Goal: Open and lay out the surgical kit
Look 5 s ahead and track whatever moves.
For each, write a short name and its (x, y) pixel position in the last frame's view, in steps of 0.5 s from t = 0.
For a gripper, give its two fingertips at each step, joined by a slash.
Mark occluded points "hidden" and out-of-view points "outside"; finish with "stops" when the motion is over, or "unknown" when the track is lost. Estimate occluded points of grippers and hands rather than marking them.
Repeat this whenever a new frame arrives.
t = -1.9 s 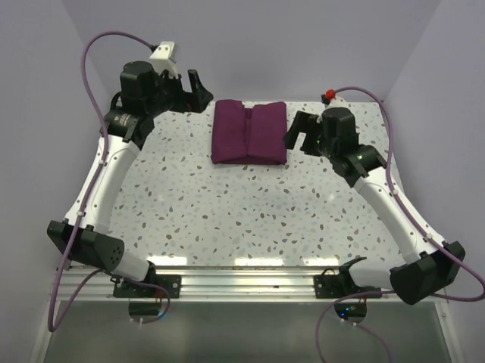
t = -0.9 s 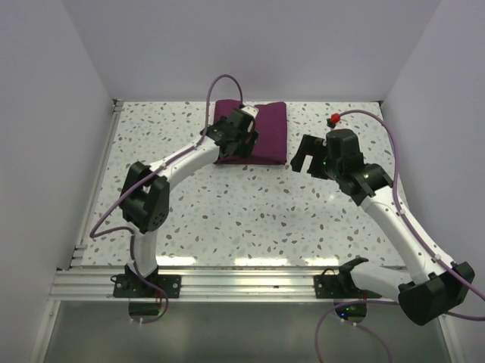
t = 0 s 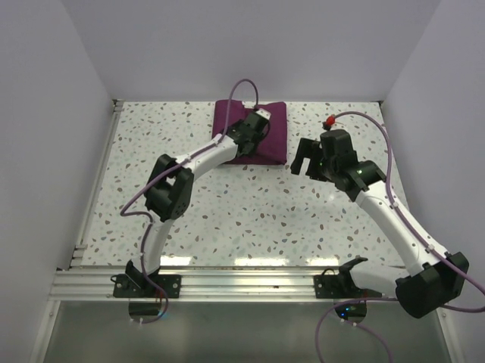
purple cloth wrap: (249, 133) (249, 133) (241, 134) (227, 133) (220, 132) (220, 132) (218, 132) (257, 140) (262, 143) stops
robot's left gripper: (235, 143)/(245, 149) (235, 142)/(235, 142) (181, 127)/(181, 127) (147, 170)/(169, 162) (152, 166)/(174, 158) (155, 172)/(177, 163) (156, 172)/(177, 163) (161, 171)/(182, 163) (168, 144)/(190, 137) (188, 126)/(205, 117) (188, 153)/(206, 145)
robot's right gripper: (292, 166)/(318, 171) (290, 167)/(316, 171) (285, 162)/(311, 166) (256, 138)/(280, 139) (207, 143)/(229, 138) (226, 154)/(230, 153) (254, 145)/(254, 145) (327, 162)/(335, 163) (318, 160)/(343, 165) (319, 130)/(343, 139) (317, 119)/(335, 128)

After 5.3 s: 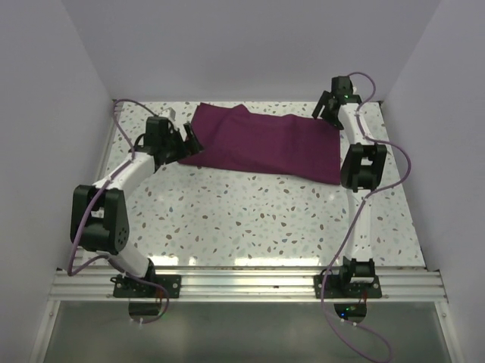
purple cloth wrap: (262, 143) (262, 143) (262, 143) (262, 143) (262, 143) (262, 143) (262, 143) (261, 146) (266, 155) (273, 167) (273, 169)
robot's left gripper: (183, 155)/(202, 148) (180, 161)/(200, 154) (179, 165)/(199, 158) (179, 168)/(199, 161) (179, 171)/(199, 164) (179, 171)/(199, 164) (178, 162)/(198, 156) (170, 127)/(192, 120) (172, 122)/(193, 113) (188, 155)/(208, 146) (203, 157)/(220, 146)
robot's right gripper: (317, 118)/(335, 126) (326, 108)/(342, 117) (325, 113)/(338, 121) (320, 116)/(329, 121) (326, 123)/(326, 123) (325, 116)/(325, 116) (325, 103)/(325, 103) (301, 145)/(301, 145) (330, 207)/(330, 207) (320, 229)/(345, 234) (319, 212)/(346, 217)

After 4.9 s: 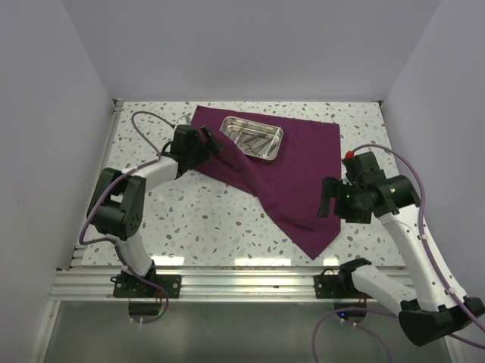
purple cloth wrap: (273, 169) (273, 169) (273, 169) (273, 169) (273, 170) (267, 177) (258, 186) (256, 190) stops
robot's left gripper: (203, 158)/(220, 147) (205, 150)/(219, 140) (209, 135)/(215, 131) (212, 134)/(212, 134) (209, 144)/(209, 144) (184, 180)/(184, 180) (169, 233)/(186, 226) (172, 196)/(196, 187) (176, 139)/(195, 130) (183, 126)/(197, 119) (199, 125)/(202, 124)
robot's right gripper: (319, 214)/(345, 219) (320, 207)/(347, 212) (320, 207)/(346, 212) (320, 213)/(346, 217) (318, 210)/(343, 214) (302, 201)/(324, 204) (298, 217)/(320, 220) (299, 187)/(322, 191) (323, 141)/(342, 151) (327, 138)/(345, 148) (330, 141)/(348, 151)

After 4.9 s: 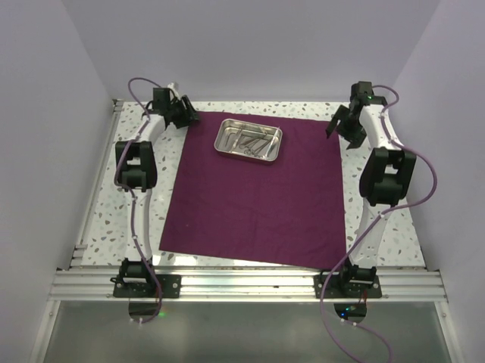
steel instrument tray: (248, 140) (245, 140) (236, 141) stops
steel scissors: (271, 144) (269, 143) (258, 142) (258, 142) (258, 142) (258, 142) (257, 142) (256, 142) (246, 127) (249, 181) (249, 209)
ring-handled steel forceps: (258, 147) (255, 147) (246, 146) stops
ring-handled steel forceps: (252, 142) (250, 142) (239, 142) stops
robot's left gripper: (193, 124)/(202, 120) (198, 127)/(198, 127) (168, 129)/(184, 120) (202, 108)/(222, 103) (248, 134)/(266, 135) (248, 140)/(265, 142) (253, 144)/(262, 145) (256, 143)/(256, 143) (249, 121)/(250, 121) (251, 176)/(251, 176) (254, 205)/(254, 205)
robot's right gripper: (329, 138)/(347, 148) (330, 148)/(348, 158) (330, 147)/(349, 157) (325, 154)/(343, 164) (323, 169)/(343, 179) (324, 175)/(344, 185) (324, 177)/(344, 187) (324, 178)/(344, 188) (323, 178)/(343, 188) (317, 181)/(337, 191) (309, 187)/(329, 196)

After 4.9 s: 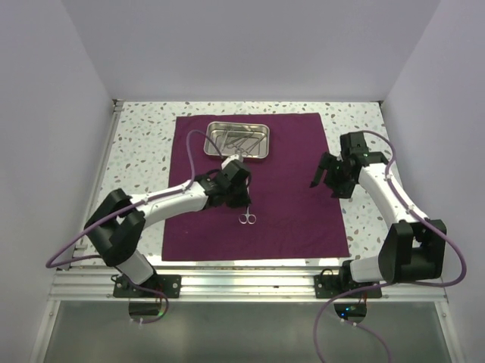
steel scissors: (248, 205) (254, 219) (256, 225) stops
ring-handled steel forceps: (249, 146) (249, 146) (249, 146) (249, 146) (249, 146) (249, 146) (248, 145) (245, 145) (242, 144) (238, 142) (243, 176)
robot's left gripper: (249, 203)/(250, 202) (252, 214)/(269, 211) (259, 172)/(283, 170) (239, 135)/(257, 143) (250, 129)/(265, 139) (251, 136)/(263, 144) (257, 137)/(258, 137) (257, 138)/(257, 138) (250, 134)/(250, 134) (247, 125)/(247, 125) (248, 146)/(248, 146)
robot's right gripper: (311, 186)/(331, 195) (308, 191)/(328, 199) (309, 190)/(328, 199) (316, 183)/(336, 191) (324, 191)/(347, 199) (325, 194)/(348, 203) (324, 191)/(346, 201) (323, 190)/(345, 199) (321, 189)/(342, 199) (320, 187)/(342, 197) (315, 182)/(336, 192)

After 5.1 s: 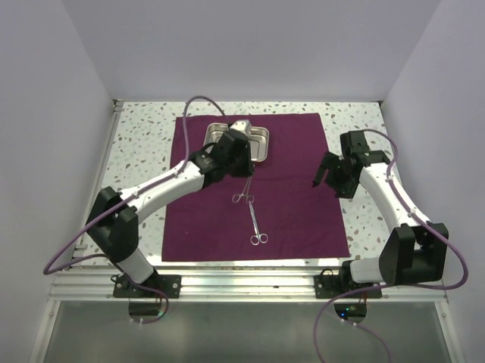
ring-handled steel forceps: (246, 189) (247, 215) (249, 223) stops
ring-handled steel forceps: (238, 146) (238, 146) (238, 146) (238, 146) (238, 146) (238, 146) (237, 146) (234, 146) (231, 146) (227, 147) (227, 148)
robot's left gripper: (252, 169)/(252, 169) (251, 204)/(251, 204) (257, 191)/(270, 191) (235, 130)/(245, 131) (246, 140)/(254, 143) (247, 137)/(254, 139) (246, 137)/(249, 138) (244, 138)/(244, 138) (242, 139)/(242, 139) (231, 138)/(231, 138) (230, 126)/(230, 126)
robot's right gripper: (314, 185)/(334, 195) (314, 198)/(334, 207) (314, 197)/(335, 206) (319, 188)/(340, 196) (324, 188)/(346, 197) (323, 190)/(345, 200) (323, 191)/(345, 201) (323, 190)/(344, 200) (321, 189)/(342, 199) (319, 189)/(341, 199) (315, 191)/(336, 201)

